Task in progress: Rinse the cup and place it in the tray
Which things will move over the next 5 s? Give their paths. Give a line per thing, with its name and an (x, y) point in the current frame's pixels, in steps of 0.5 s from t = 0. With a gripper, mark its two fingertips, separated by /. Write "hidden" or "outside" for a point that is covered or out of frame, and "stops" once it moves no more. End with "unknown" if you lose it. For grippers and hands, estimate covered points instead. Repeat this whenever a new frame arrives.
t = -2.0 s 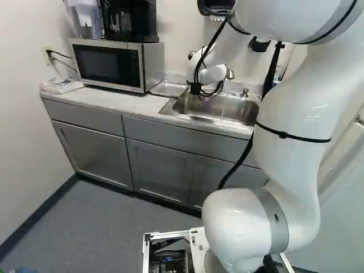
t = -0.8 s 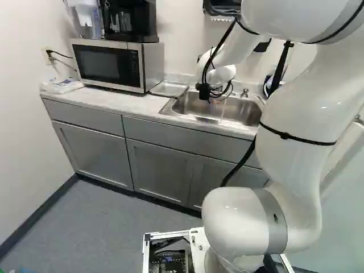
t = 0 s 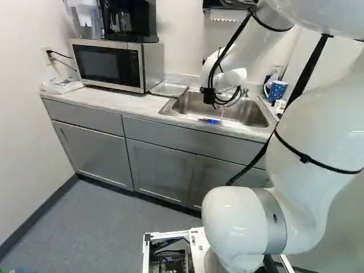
black cup: (210, 91) (211, 94) (212, 97) (214, 97) (217, 98) (221, 100) (226, 100) stops
robot gripper: (202, 90)/(217, 92) (203, 94)/(218, 96) (205, 97)/(219, 99) (207, 97)/(221, 99) (210, 97)/(224, 99) (214, 100)/(229, 102) (218, 100)/(233, 102) stops

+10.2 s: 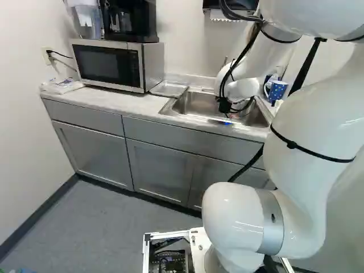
black cup: (226, 100) (218, 99) (211, 98) (206, 95) (205, 90) (204, 84) stops
robot gripper: (218, 100)/(233, 101) (211, 98)/(225, 100) (204, 97)/(218, 99) (198, 95)/(213, 97) (197, 90)/(212, 92) (197, 84)/(211, 86) (197, 84)/(211, 85) (197, 82)/(211, 86) (199, 81)/(210, 88) (201, 79)/(209, 89) (204, 79)/(208, 91)

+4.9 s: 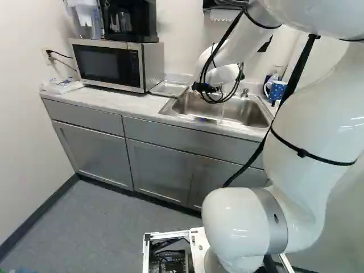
robot gripper: (203, 78)/(209, 90) (206, 79)/(207, 92) (208, 80)/(205, 93) (211, 81)/(203, 92) (214, 83)/(202, 91) (215, 84)/(202, 90) (215, 85)/(202, 89) (215, 84)/(202, 90) (214, 83)/(202, 91) (212, 82)/(202, 92) (209, 80)/(204, 93)

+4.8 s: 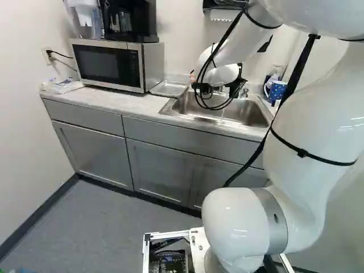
black cup: (207, 87) (206, 86) (205, 85) (205, 84) (204, 84) (204, 84) (204, 84) (201, 80) (195, 74) (186, 71) (179, 72)
robot gripper: (210, 81)/(203, 93) (207, 79)/(206, 92) (204, 79)/(208, 91) (201, 78)/(210, 90) (199, 79)/(211, 88) (198, 81)/(211, 87) (197, 84)/(211, 85) (194, 80)/(208, 82) (188, 74)/(202, 76) (179, 71)/(193, 73) (172, 72)/(186, 73)

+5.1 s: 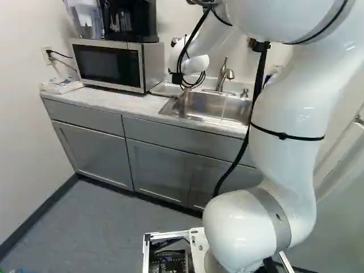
black cup: (177, 72) (176, 76) (175, 80) stops
robot gripper: (171, 72)/(184, 73) (169, 77)/(182, 78) (168, 81)/(181, 82) (165, 83)/(182, 84) (162, 81)/(186, 84) (162, 76)/(187, 79) (163, 71)/(188, 73) (166, 65)/(192, 68) (172, 59)/(198, 62) (177, 53)/(205, 56) (186, 50)/(214, 53)

